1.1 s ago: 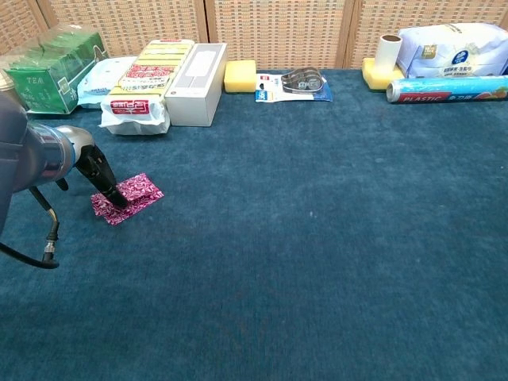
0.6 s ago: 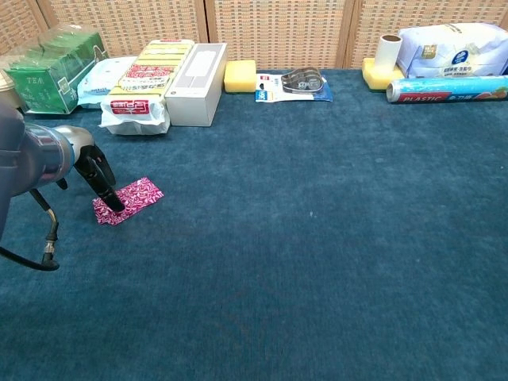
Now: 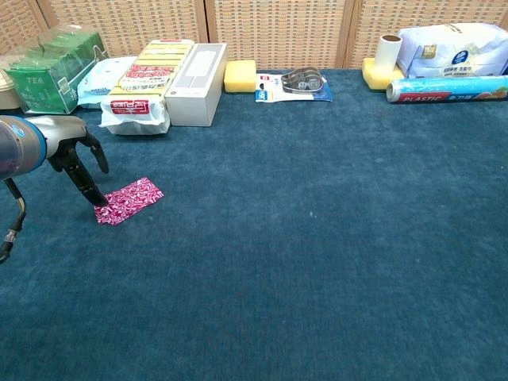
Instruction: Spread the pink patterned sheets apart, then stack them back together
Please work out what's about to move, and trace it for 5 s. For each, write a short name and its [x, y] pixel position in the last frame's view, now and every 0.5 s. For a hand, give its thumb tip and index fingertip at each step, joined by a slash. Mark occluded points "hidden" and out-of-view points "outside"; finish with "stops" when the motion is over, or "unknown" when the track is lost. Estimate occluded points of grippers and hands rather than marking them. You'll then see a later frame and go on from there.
silver and black robot hand: [104, 203]/[106, 171] [101, 183]/[131, 102] [56, 214]/[102, 134] [75, 215]/[117, 135] [86, 217]/[126, 137] [98, 217]/[136, 137] [101, 215]/[143, 135] [91, 213]/[134, 135] [98, 216]/[138, 138] [105, 217]/[144, 139] [86, 204]/[125, 121]

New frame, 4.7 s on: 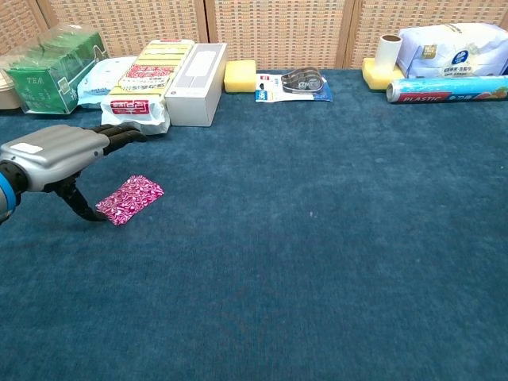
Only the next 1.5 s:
silver and black robot hand: [106, 217]/[147, 139] [79, 199]/[118, 115] outside outside

